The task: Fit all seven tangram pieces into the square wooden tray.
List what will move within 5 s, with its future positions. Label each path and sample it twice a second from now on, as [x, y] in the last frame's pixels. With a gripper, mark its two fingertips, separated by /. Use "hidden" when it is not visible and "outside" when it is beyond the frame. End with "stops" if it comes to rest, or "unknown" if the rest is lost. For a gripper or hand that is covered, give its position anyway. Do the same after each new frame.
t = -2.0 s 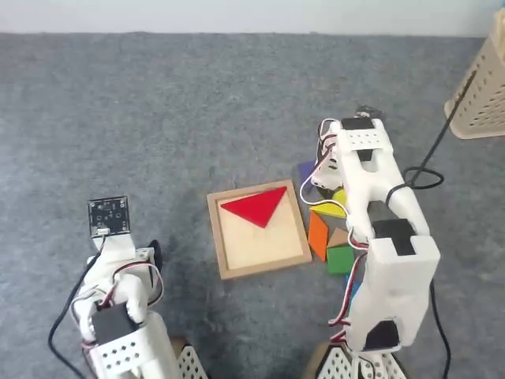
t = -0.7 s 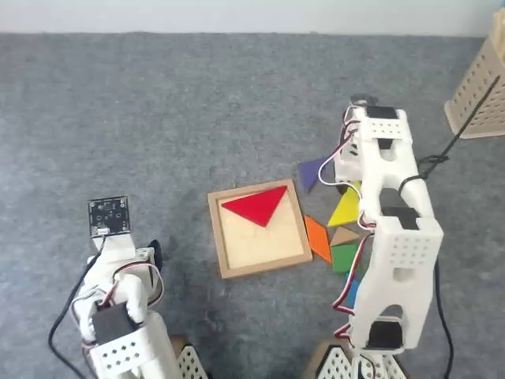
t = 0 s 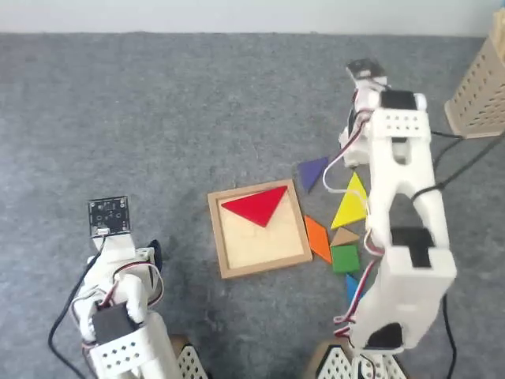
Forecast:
large yellow triangle: [352, 205] [352, 208] [354, 206] [355, 204] [357, 202] [357, 202] [356, 202] [356, 202] [358, 199] [371, 204] [375, 205]
right gripper: [353, 167]/[379, 166] [342, 207]/[368, 207] [342, 206]/[368, 206] [343, 205]/[368, 204] [343, 203]/[368, 202] [344, 204]/[369, 202] [344, 205]/[369, 201] [343, 203]/[369, 199] [345, 196]/[371, 190] [356, 198]/[382, 195] [360, 204]/[386, 201]

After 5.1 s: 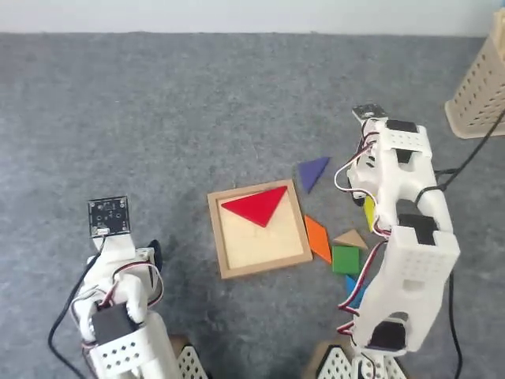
large yellow triangle: [376, 205] [377, 204] [359, 210] [318, 205] [261, 211] [243, 218] [238, 224] [239, 227] stops
right gripper: [361, 205]/[386, 202] [362, 202]/[387, 201] [346, 207]/[370, 204] [305, 205]/[329, 198] [249, 217]/[272, 206] [232, 225]/[254, 213] [227, 229]/[249, 217] [238, 225]/[261, 214] [275, 224]/[294, 217] [268, 229]/[285, 221] [263, 233]/[278, 225]

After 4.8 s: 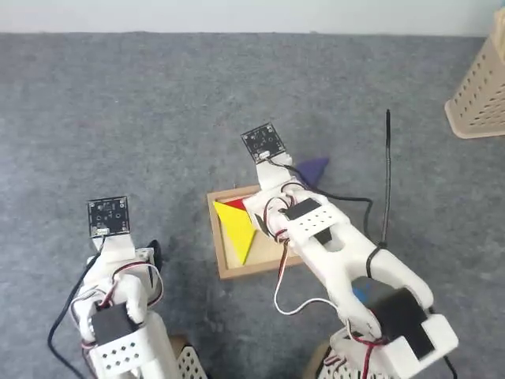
right gripper: [266, 231]/[282, 223] [257, 236]/[273, 229] [264, 236]/[279, 228] [267, 235]/[282, 227] [262, 230]/[277, 222] [255, 220]/[271, 212] [257, 210]/[273, 202] [290, 209]/[308, 201] [297, 225]/[317, 217] [305, 241]/[326, 234] [309, 243]/[329, 236]

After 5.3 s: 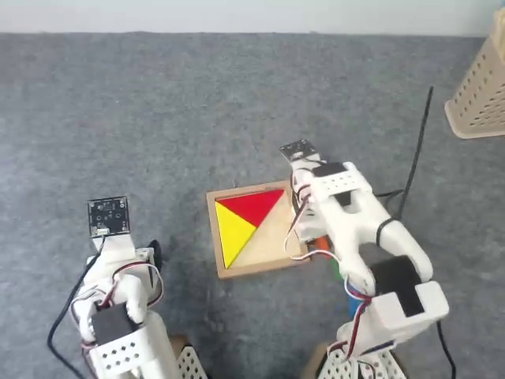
orange parallelogram: [320, 236] [334, 204] [335, 204] [310, 219] [288, 218] [285, 218] [284, 221] [285, 222] hidden [281, 219] [290, 225]
right gripper: [310, 238]/[328, 232] [326, 203]/[342, 199] [327, 203]/[344, 199] [302, 219]/[318, 214] [279, 220]/[296, 213] [277, 218]/[294, 212] [277, 219]/[295, 212] [274, 223]/[291, 216] [264, 231]/[281, 222] [279, 222]/[295, 216] [283, 228]/[300, 222]

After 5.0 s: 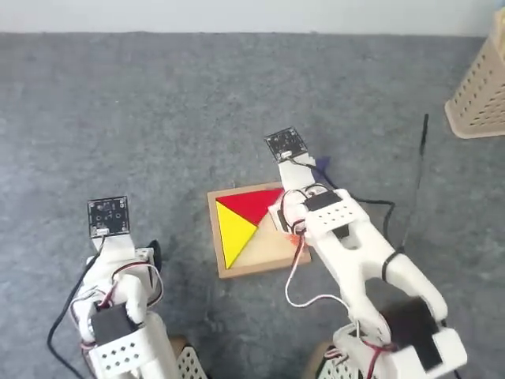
orange parallelogram: [290, 225] [286, 231] [276, 233] [265, 235] [261, 237] [257, 244] [250, 254] stops
right gripper: [283, 228]/[300, 222] [288, 235]/[303, 228] [279, 238]/[293, 231] [270, 241]/[284, 233] [265, 245]/[280, 237] [261, 254]/[275, 245] [256, 268]/[269, 258] [249, 274]/[261, 263] [291, 256]/[306, 246] [315, 254]/[327, 240] [339, 252]/[349, 235]

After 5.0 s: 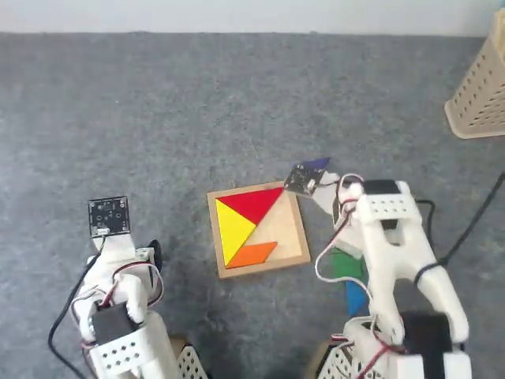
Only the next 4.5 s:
right gripper: [339, 252]/[349, 235] [338, 251]/[347, 234] [337, 249]/[346, 233] [336, 248]/[345, 233] [335, 248]/[343, 235] [334, 246]/[342, 233] [330, 237]/[338, 222] [315, 245]/[320, 230] stops

